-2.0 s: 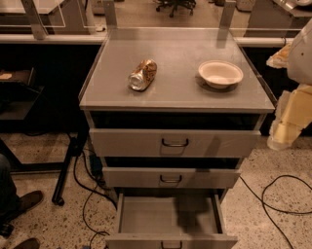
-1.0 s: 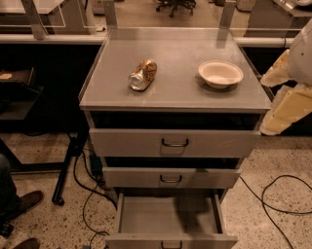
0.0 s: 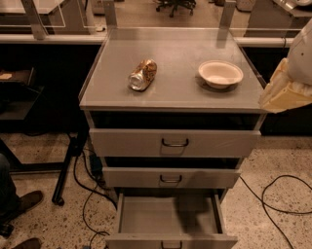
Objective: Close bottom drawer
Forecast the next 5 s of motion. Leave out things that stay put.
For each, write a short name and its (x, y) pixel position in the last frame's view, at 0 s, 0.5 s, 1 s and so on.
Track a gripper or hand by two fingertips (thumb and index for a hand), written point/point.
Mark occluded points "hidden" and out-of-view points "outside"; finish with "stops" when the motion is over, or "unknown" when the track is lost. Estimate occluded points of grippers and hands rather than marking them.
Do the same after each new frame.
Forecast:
robot gripper: (260, 101)/(263, 107) (255, 113)/(257, 119) (240, 147)/(243, 153) (233, 176)/(235, 182) (231, 186)/(234, 192) (215, 221)/(217, 225) (208, 244)/(211, 247) (204, 247)/(207, 247) (202, 247)/(205, 247) outside outside
human hand: outside outside (0, 176)/(2, 179) outside (0, 175)/(2, 178) (1, 180)/(11, 180) outside (1, 175)/(11, 175) outside outside (0, 180)/(5, 179)

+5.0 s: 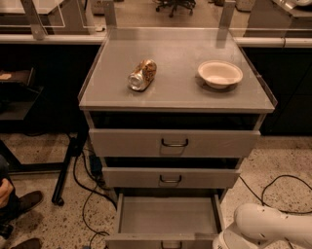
gray drawer with metal handle: (170, 223) (170, 223) (170, 223) (170, 223) (170, 223) (170, 223) (170, 223) (170, 222) (169, 218) (169, 215) (168, 211)
robot gripper: outside outside outside outside outside (193, 247)/(195, 247) (192, 247)/(194, 247) (192, 242)/(194, 246) (192, 237)/(193, 241) (191, 233)/(192, 237) (191, 226)/(192, 230)
human hand: (0, 180)/(5, 179) (0, 178)/(1, 180) outside (0, 181)/(0, 183) outside outside (0, 186)/(9, 184) (6, 182)/(19, 181) (4, 171)/(16, 170) (2, 159)/(14, 160) (2, 147)/(15, 147)

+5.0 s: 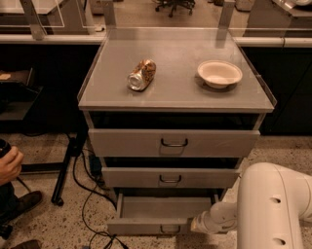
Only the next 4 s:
gray drawer with metal handle: (168, 211) (168, 203) (168, 198) (168, 198) (168, 198) (168, 196) (167, 192) stops
robot gripper: (191, 226)/(192, 230) (191, 210)/(192, 214) (192, 205)/(193, 209) (193, 211)/(194, 215) (193, 210)/(194, 213) (191, 206)/(192, 210) (189, 200)/(190, 204) (194, 208)/(195, 211) (199, 215)/(200, 219)
human hand: (2, 147)/(15, 147) (1, 162)/(5, 163) (1, 194)/(12, 194) (7, 179)/(21, 177) (13, 161)/(27, 159) (12, 156)/(25, 156) (2, 163)/(14, 163) outside outside

